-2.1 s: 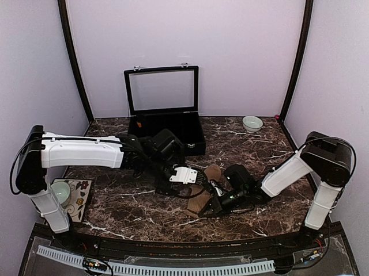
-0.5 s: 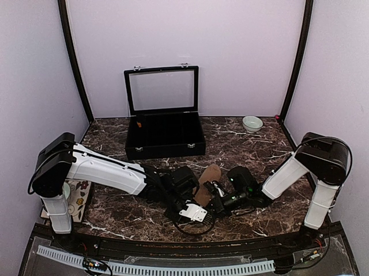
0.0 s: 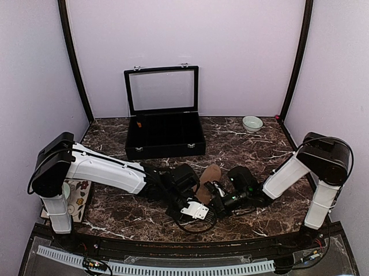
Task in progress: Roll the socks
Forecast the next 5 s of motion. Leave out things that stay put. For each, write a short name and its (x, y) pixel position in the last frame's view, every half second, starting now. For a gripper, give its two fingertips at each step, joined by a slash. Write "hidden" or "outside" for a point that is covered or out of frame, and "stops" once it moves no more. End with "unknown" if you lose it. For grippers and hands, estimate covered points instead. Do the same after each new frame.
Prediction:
left gripper: (186, 221)/(191, 216) (185, 217)/(189, 213) (186, 220)/(190, 216) (187, 219)/(191, 215) (190, 215)/(193, 212) (194, 212)/(197, 209) (190, 217)/(193, 216) stops
right gripper: (200, 216)/(199, 214) (200, 216)/(199, 214) (201, 216)/(200, 214) (202, 217)/(202, 214) (209, 212)/(208, 210) (220, 202)/(219, 198) (244, 191)/(230, 171) (219, 201)/(225, 187) (210, 219)/(211, 209) (202, 227)/(201, 219) (198, 225)/(197, 218)

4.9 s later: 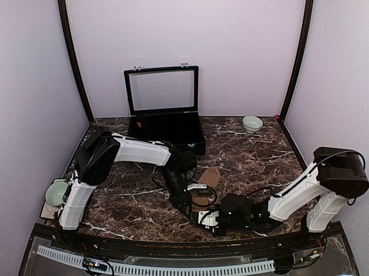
left gripper: (189, 219)/(192, 217) (187, 219)/(190, 217) (187, 219)/(190, 217) (180, 219)/(183, 218) (164, 215)/(167, 214) (160, 215)/(163, 214) (175, 218)/(178, 216) (181, 219)/(184, 216) (183, 220)/(186, 218) (185, 221)/(188, 218) (187, 220)/(190, 218)
right gripper: (197, 225)/(197, 219) (200, 223)/(199, 217) (198, 222)/(197, 217) (196, 220)/(195, 215) (192, 219)/(192, 215) (192, 218)/(192, 216) stops

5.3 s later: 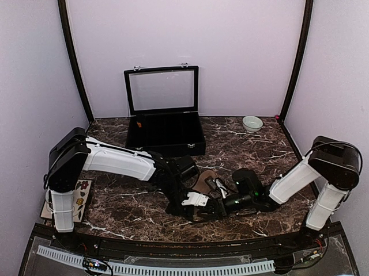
left gripper: (190, 221)/(193, 219) (189, 220)/(192, 218) (187, 219)/(191, 218) (187, 219)/(191, 218) (187, 220)/(190, 219) (187, 220)/(190, 219) (187, 220)/(190, 219) (182, 216)/(185, 214) (171, 207)/(175, 205) (165, 210)/(169, 208) (172, 216)/(176, 214)
right gripper: (198, 216)/(197, 213) (212, 213)/(208, 206) (223, 209)/(216, 200) (229, 209)/(216, 195) (211, 216)/(220, 201) (203, 223)/(207, 212) (195, 222)/(196, 215) (194, 219)/(195, 214) (194, 216)/(194, 213) (191, 214)/(191, 211) (187, 213)/(187, 211)

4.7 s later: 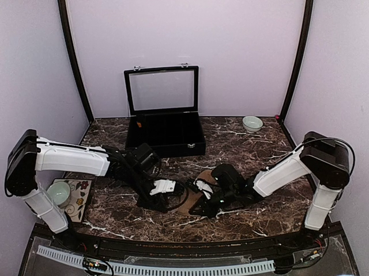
left gripper: (164, 213)/(168, 210) (176, 218)/(180, 216) (176, 218)/(180, 216) (177, 218)/(180, 215) (180, 217)/(183, 214) (181, 216)/(184, 214) (183, 215)/(187, 213) stops
right gripper: (189, 213)/(189, 211) (186, 213)/(186, 210) (186, 213)/(186, 210) (186, 213)/(186, 210) (186, 213)/(186, 210) (187, 212)/(187, 210) (189, 212)/(189, 210) (209, 211)/(203, 203) (233, 209)/(220, 195) (215, 211)/(220, 197) (203, 217)/(208, 206)

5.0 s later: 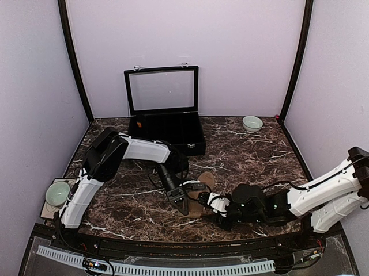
brown ribbed socks: (199, 195) (199, 195) (198, 194) (193, 189) (193, 186) (194, 187) (195, 187) (195, 188) stops
left gripper: (185, 216)/(188, 214) (186, 216)/(189, 213) (185, 216)/(189, 213) (171, 217)/(174, 215) (175, 212)/(178, 210) (176, 212)/(179, 210) (176, 212)/(179, 210) (173, 206)/(177, 204) (168, 195)/(171, 193) (164, 187)/(168, 186) (166, 189)/(170, 187)
right gripper: (202, 217)/(207, 207) (195, 222)/(196, 214) (194, 219)/(195, 213) (194, 216)/(195, 211) (193, 219)/(195, 212) (190, 214)/(192, 208) (187, 208)/(188, 204) (185, 206)/(185, 202) (185, 205)/(185, 202) (187, 205)/(187, 203) (189, 205)/(189, 203)

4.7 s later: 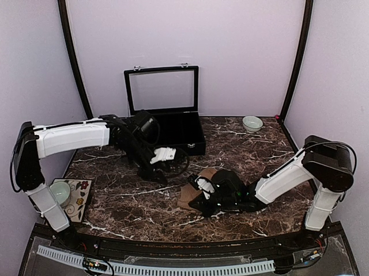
brown ribbed socks: (197, 189) (197, 188) (198, 188) (198, 188) (198, 188) (199, 188) (199, 189) (197, 192) (195, 194) (193, 197) (190, 197)
left gripper: (163, 184)/(167, 182) (169, 194)/(173, 192) (175, 203)/(179, 201) (179, 210)/(183, 208) (181, 210)/(185, 208) (183, 210)/(187, 208) (182, 211)/(186, 209) (181, 213)/(184, 212) (180, 217)/(183, 215) (177, 220)/(180, 218) (172, 217)/(175, 215)
right gripper: (189, 205)/(189, 203) (189, 205)/(190, 203) (190, 206)/(190, 203) (191, 206)/(191, 204) (194, 206)/(193, 204) (210, 203)/(205, 194) (228, 199)/(223, 181) (209, 209)/(220, 195) (193, 224)/(197, 214) (189, 223)/(191, 216) (186, 220)/(187, 215)

